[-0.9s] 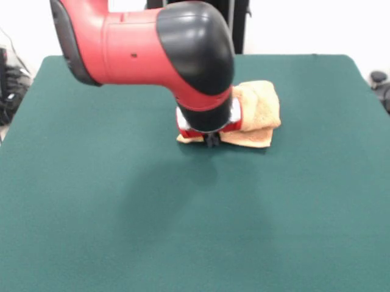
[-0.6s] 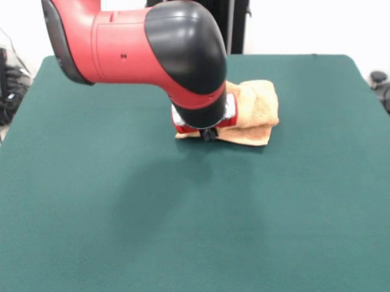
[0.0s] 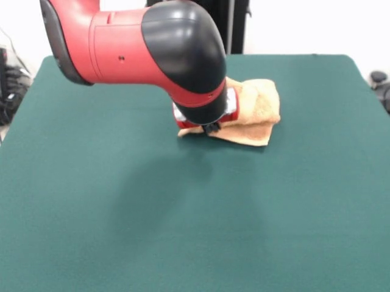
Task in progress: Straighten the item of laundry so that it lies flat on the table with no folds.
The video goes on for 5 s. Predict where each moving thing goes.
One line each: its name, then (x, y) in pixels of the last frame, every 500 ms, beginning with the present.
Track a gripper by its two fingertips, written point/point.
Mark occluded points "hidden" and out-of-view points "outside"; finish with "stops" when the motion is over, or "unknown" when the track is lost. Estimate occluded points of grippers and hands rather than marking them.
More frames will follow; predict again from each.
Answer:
orange towel: (233, 111) (234, 109) (236, 106) (241, 101) (243, 100) (243, 100) (246, 96) (247, 92) stops
gripper: (216, 129)/(216, 129) (219, 128)/(219, 128) (219, 122)/(219, 122) (223, 118)/(223, 118) (228, 119)/(228, 119) (229, 119)/(229, 119) (233, 112)/(233, 112) (232, 92)/(232, 92) (231, 89)/(231, 89) (232, 89)/(232, 89) (248, 87)/(226, 91)

